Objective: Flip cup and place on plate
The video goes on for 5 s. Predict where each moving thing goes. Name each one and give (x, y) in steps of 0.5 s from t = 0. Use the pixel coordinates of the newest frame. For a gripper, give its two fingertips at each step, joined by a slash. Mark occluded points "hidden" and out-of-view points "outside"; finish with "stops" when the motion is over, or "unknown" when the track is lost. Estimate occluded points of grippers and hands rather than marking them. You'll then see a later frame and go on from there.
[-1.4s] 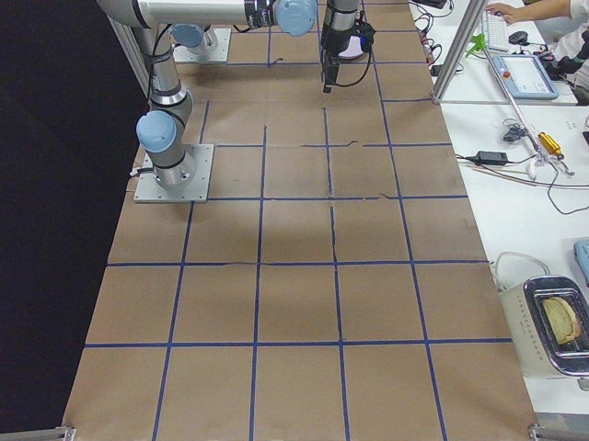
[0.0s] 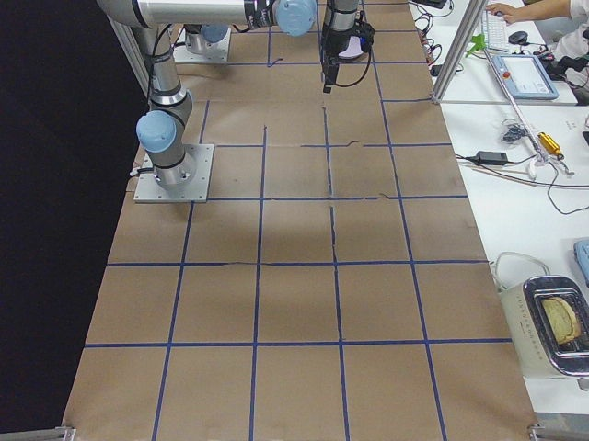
right black gripper: outside outside outside outside outside outside (347, 25)/(347, 18) (348, 33)/(348, 26) (350, 42)/(349, 35) (351, 44)/(350, 38) (350, 40)/(349, 33)

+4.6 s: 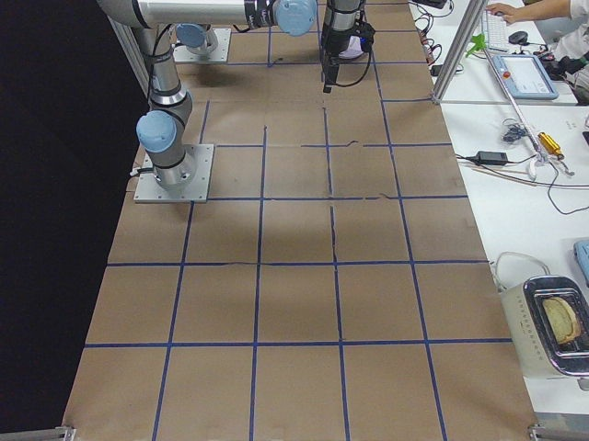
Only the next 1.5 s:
right black gripper: (351, 45)/(350, 39) (350, 38)/(349, 31) (349, 31)/(348, 24) (349, 26)/(348, 18)

